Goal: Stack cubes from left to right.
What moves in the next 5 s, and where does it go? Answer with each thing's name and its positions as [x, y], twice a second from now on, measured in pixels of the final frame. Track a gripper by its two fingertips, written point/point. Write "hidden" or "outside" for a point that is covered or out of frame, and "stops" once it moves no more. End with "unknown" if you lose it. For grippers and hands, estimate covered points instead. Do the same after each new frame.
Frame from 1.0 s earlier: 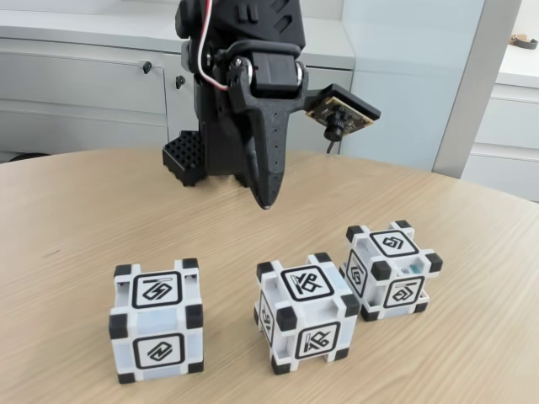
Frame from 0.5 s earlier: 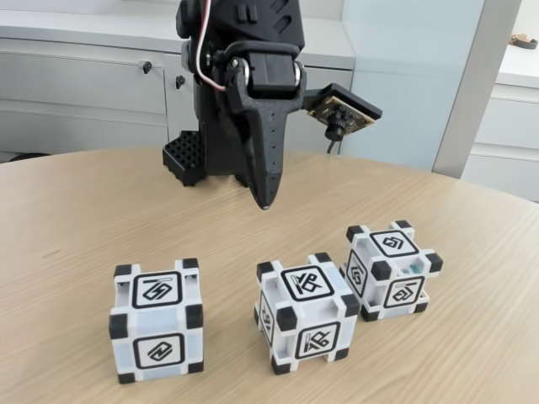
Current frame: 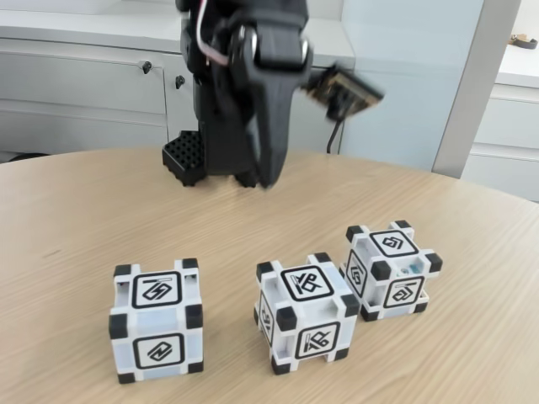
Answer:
white cube with teal details: [390, 270] [390, 270] [390, 270] [377, 261] [364, 251] [338, 198] [303, 114] [253, 142] [198, 198] [155, 243] [155, 246]
black robot gripper: [268, 187]/[264, 183] [302, 204]/[297, 197] [364, 247]/[355, 240] [365, 266]/[349, 235] [367, 284]/[344, 229] [351, 235]/[321, 179] [324, 139]/[287, 99] [263, 176]/[244, 128] [195, 247]/[199, 186] [158, 305]/[173, 232] [247, 314]/[226, 234]

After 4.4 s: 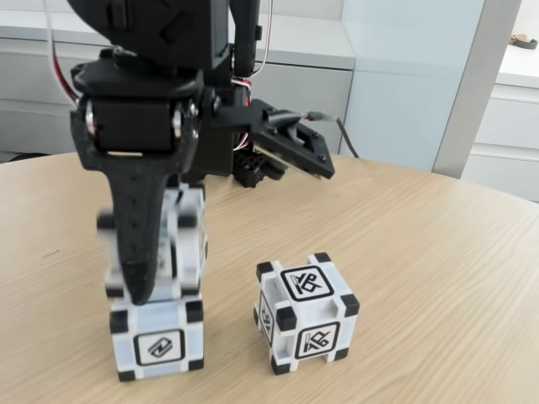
white cube with teal details: [155, 242] [155, 246] [156, 249] [156, 250] [156, 250] [156, 250] [156, 250] [159, 245] [163, 247] stops
white cube with crossed-loop symbol: [305, 311] [305, 311] [305, 311] [305, 299] [305, 279] [256, 189] [178, 151] [174, 153] [174, 153] [173, 171] [173, 176]
black robot gripper: [140, 303]/[163, 231] [229, 312]/[215, 234] [319, 321]/[268, 236] [333, 315]/[284, 242] [297, 300]/[277, 251] [232, 177]/[222, 154] [146, 131]/[158, 120] [141, 135]/[155, 123] [141, 135]/[155, 123] [141, 125]/[157, 113] [176, 94]/[181, 87]

